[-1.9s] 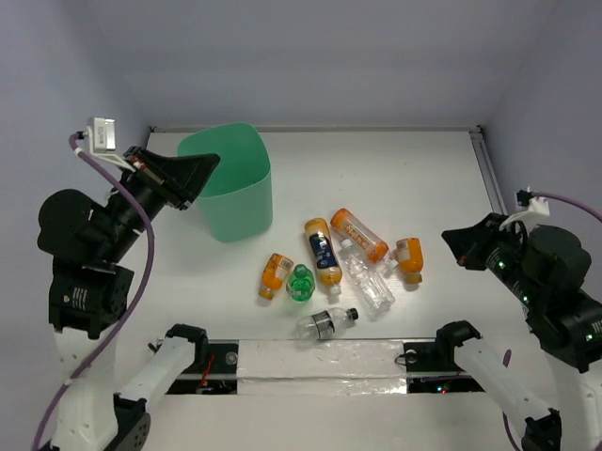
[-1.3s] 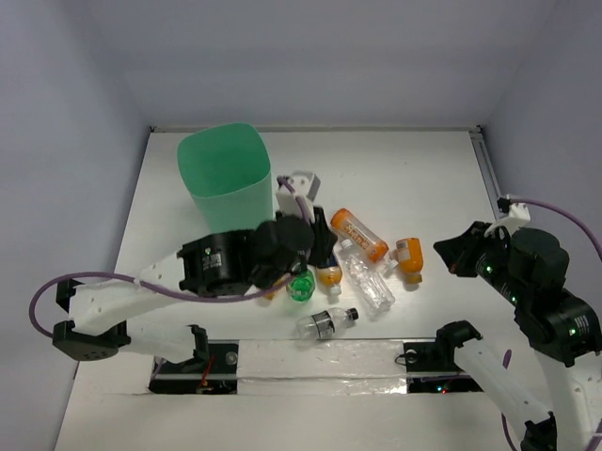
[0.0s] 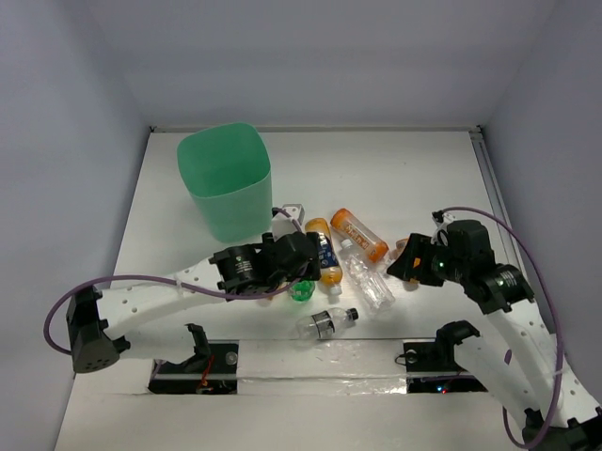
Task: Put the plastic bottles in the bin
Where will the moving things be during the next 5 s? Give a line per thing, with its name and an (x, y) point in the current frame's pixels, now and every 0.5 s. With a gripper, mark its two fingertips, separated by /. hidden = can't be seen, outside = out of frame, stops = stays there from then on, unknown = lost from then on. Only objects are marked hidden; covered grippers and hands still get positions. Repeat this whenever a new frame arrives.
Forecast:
green plastic bottle: (301, 283) (303, 284) (304, 270) (252, 176) (237, 178) hidden hidden hidden hidden hidden hidden
clear bottle with white cap: (367, 276) (367, 276) (367, 276) (365, 276) (363, 268) (360, 242) (289, 123) (231, 149) hidden hidden hidden
left gripper: (293, 274)/(316, 274) (294, 277)/(318, 274) (292, 265)/(312, 260) (233, 169)/(253, 165) (209, 151)/(238, 146) (194, 148)/(231, 144) (185, 130)/(212, 121) (201, 148)/(224, 144) (258, 194)/(266, 193) (307, 249)/(310, 256) (318, 288)/(326, 309)
right gripper: (388, 271)/(406, 279) (373, 272)/(398, 276) (362, 281)/(390, 283) (359, 290)/(386, 288) (358, 285)/(383, 283) (355, 262)/(376, 263) (280, 149)/(301, 160) (223, 142)/(251, 149) (298, 153)/(311, 157) (368, 192)/(374, 198) (376, 231)/(390, 242)

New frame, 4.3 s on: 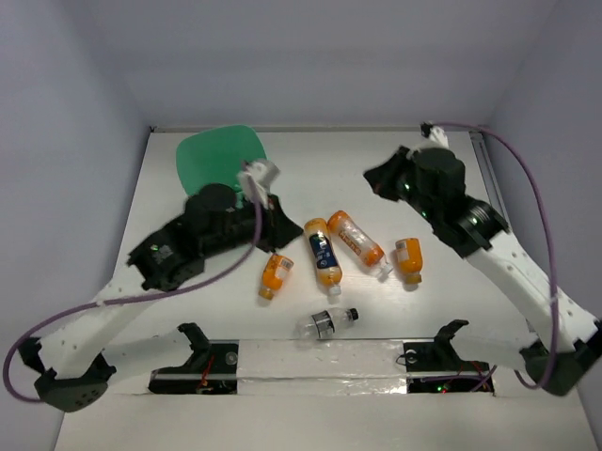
small clear bottle with black cap: (326, 323) (326, 323) (326, 323) (326, 294) (297, 218) (239, 156) (222, 159) (226, 173) (218, 197) (218, 197) hidden
orange bottle with blue label: (324, 255) (324, 255) (324, 255) (324, 255) (324, 255) (324, 255) (323, 255) (313, 222) (290, 158) (246, 124) (226, 156)
left gripper: (302, 231)/(302, 231) (313, 270)/(318, 284) (324, 309)/(335, 337) (321, 287)/(337, 308) (287, 216)/(311, 223) (225, 154)/(257, 152) (201, 156)/(236, 153) (211, 185)/(237, 183) (228, 226)/(242, 227) (247, 254)/(263, 258) (259, 267)/(281, 271)
right gripper: (364, 174)/(367, 177) (372, 213)/(382, 221) (380, 251)/(398, 266) (374, 257)/(392, 269) (355, 258)/(376, 263) (326, 257)/(352, 256) (313, 260)/(337, 258) (303, 231)/(326, 233) (278, 168)/(301, 177) (232, 132)/(256, 143) (236, 146)/(255, 158)

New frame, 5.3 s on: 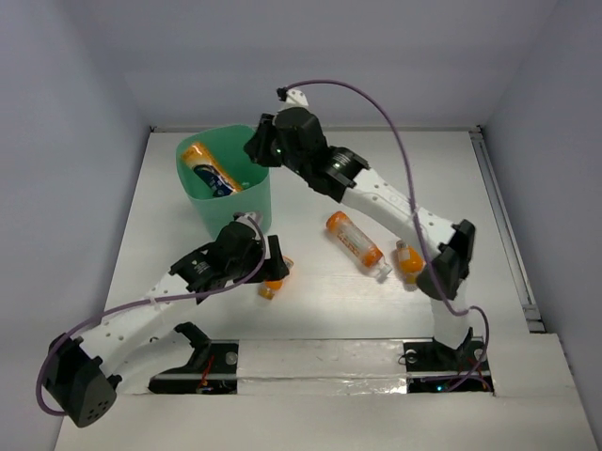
small orange juice bottle: (276, 275) (276, 275) (277, 269) (274, 200) (233, 168) (232, 174) (247, 177) (249, 182) stops
tall bottle with orange label: (357, 243) (357, 243) (357, 243) (353, 248) (345, 217) (308, 142) (238, 124) (225, 152) (218, 166) stops
left gripper: (262, 270)/(287, 273) (263, 273)/(287, 279) (266, 272)/(289, 276) (263, 205)/(291, 205) (224, 164)/(253, 161) (209, 163)/(243, 156) (197, 141)/(224, 127) (216, 137)/(231, 129) (242, 159)/(245, 159) (259, 195)/(260, 195) (262, 204)/(262, 204)
right gripper: (245, 148)/(259, 162) (326, 218)/(346, 233) (338, 232)/(359, 226) (336, 242)/(359, 234) (332, 210)/(355, 210) (299, 128)/(324, 145) (230, 107)/(253, 126) (247, 122)/(260, 138) (362, 153)/(369, 169) (383, 234)/(414, 246) (388, 247)/(418, 251)

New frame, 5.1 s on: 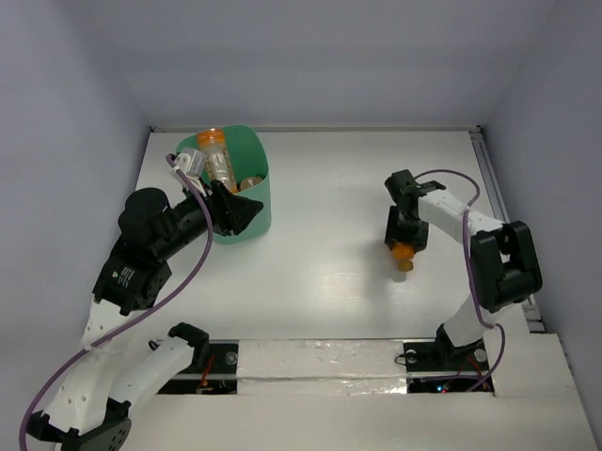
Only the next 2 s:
small orange juice bottle: (404, 248) (314, 126) (254, 133) (238, 150) (237, 154)
left gripper: (262, 205)/(262, 205) (266, 181)/(266, 181) (247, 162)/(247, 162) (233, 149)/(233, 149) (224, 162)/(224, 162)
right gripper: (388, 246)/(418, 249) (298, 125)/(324, 141) (242, 126)/(269, 139) (266, 132)/(276, 137) (399, 182)/(402, 182)

